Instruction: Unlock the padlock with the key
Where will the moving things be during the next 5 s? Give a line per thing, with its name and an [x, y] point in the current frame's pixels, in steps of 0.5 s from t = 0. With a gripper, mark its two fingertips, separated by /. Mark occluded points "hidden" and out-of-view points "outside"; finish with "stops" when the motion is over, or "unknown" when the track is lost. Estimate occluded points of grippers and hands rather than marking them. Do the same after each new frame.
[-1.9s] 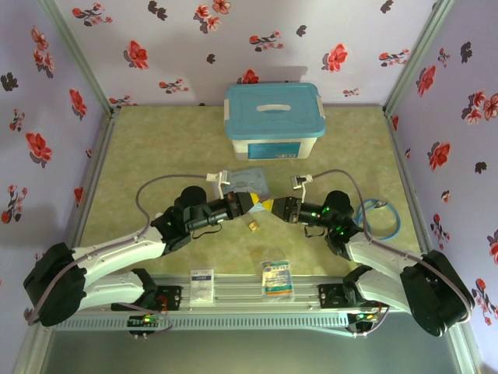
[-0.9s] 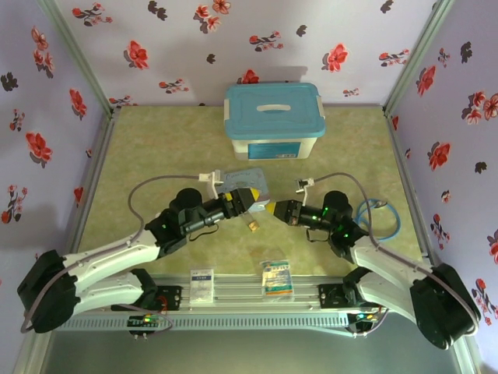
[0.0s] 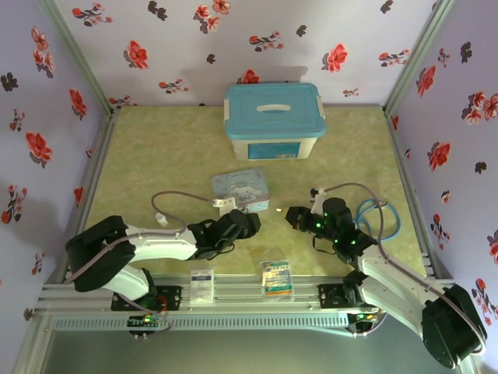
small metal key: [282, 210] [282, 212] [283, 215] [284, 217] [278, 219] [271, 221] [266, 222] [263, 223] [259, 224] stops
robot's left gripper: [241, 221]/[256, 218] [246, 223]/[257, 221] [252, 220]/[257, 219] [257, 220]/[260, 219] [254, 218]/[256, 217] [253, 215]/[255, 213] [251, 213]/[252, 211] stops
robot's right gripper: [285, 211]/[285, 211] [286, 213]/[286, 213] [286, 215]/[286, 215] [287, 217]/[287, 217] [280, 229]/[280, 229] [274, 224]/[274, 224] [265, 226]/[265, 226] [262, 226]/[262, 226] stops

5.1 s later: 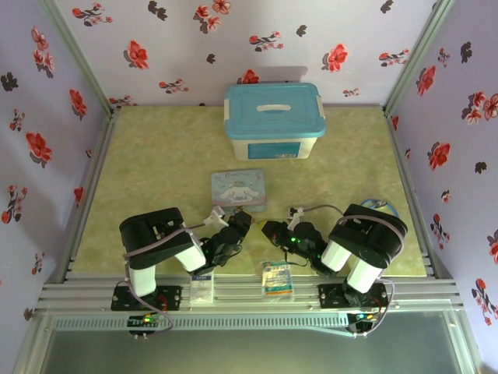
brass padlock: [247, 216] [247, 216] [247, 216] [246, 214] [247, 212] [247, 211] [254, 212] [258, 213] stops
small metal key: [258, 224] [258, 224] [257, 224] [256, 222] [256, 220] [256, 219] [262, 220] [266, 220] stops
robot's left gripper: [248, 214]/[249, 213] [248, 214]/[249, 212] [248, 214]/[248, 212] [247, 212]/[248, 210] [248, 211]/[249, 209] [248, 210]/[248, 208] [255, 210]/[256, 208] [259, 211]/[260, 209] stops
robot's right gripper: [261, 225]/[261, 225] [260, 225]/[260, 225] [260, 224]/[260, 224] [259, 222]/[259, 222] [258, 221]/[258, 221] [256, 221]/[256, 221] [263, 223]/[263, 223] [267, 224]/[267, 224] [270, 223]/[270, 223] stops

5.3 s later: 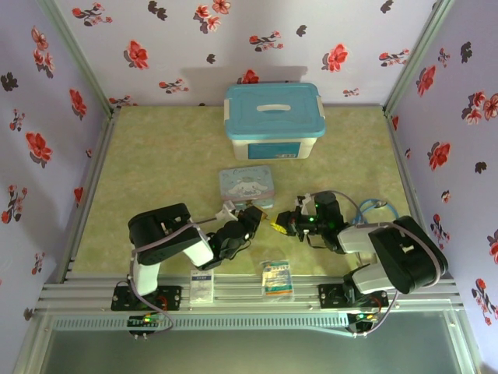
robot's right gripper: [272, 221]/[272, 221] [272, 214]/[272, 214] [278, 220]/[278, 220] [274, 231]/[274, 231] [273, 227]/[273, 227] [273, 226]/[273, 226] [272, 225]/[272, 225] [271, 224]/[271, 224] [271, 223]/[271, 223] [275, 222]/[275, 222] [276, 222]/[276, 222]

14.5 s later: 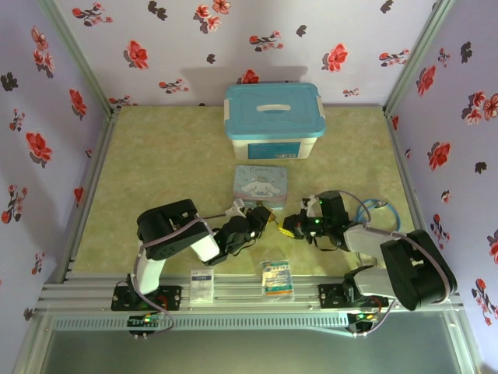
robot's right gripper: [279, 227]/[279, 227] [279, 226]/[279, 226] [277, 227]/[277, 227] [278, 226]/[278, 226] [279, 225]/[279, 225] [280, 223]/[280, 223] [281, 219]/[281, 219] [284, 219]/[284, 219] stops

